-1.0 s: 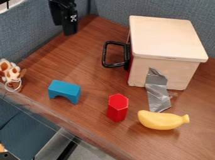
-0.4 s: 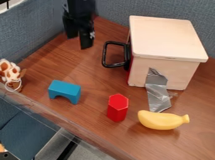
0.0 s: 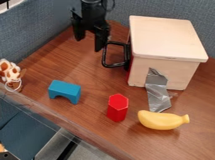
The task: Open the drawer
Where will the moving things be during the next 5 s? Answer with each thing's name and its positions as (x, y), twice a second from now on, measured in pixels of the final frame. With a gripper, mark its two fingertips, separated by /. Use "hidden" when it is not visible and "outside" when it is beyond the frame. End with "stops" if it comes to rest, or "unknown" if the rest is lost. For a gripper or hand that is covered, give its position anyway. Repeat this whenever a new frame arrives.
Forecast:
red-fronted wooden drawer with black handle: (145, 55) (145, 55) (145, 55) (145, 55) (145, 55) (145, 55) (144, 54) (144, 54) (137, 53) (121, 52) (112, 52)
black robot gripper: (79, 41)/(97, 51) (83, 40)/(103, 49) (85, 40)/(107, 49) (88, 46)/(109, 54) (87, 54)/(109, 62) (91, 59)/(107, 64) (98, 62)/(106, 64) (98, 62)/(105, 64) (92, 61)/(98, 63) (76, 59)/(82, 60) (67, 59)/(74, 60)

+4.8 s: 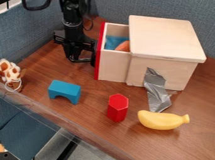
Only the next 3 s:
red-fronted wooden drawer with black handle: (113, 52) (110, 52) (107, 53) (105, 54) stops
black robot gripper: (68, 58)/(75, 60) (65, 59)/(72, 60) (63, 59)/(70, 60) (58, 60)/(70, 62) (57, 56)/(75, 61) (64, 40)/(84, 49) (77, 17)/(97, 29)

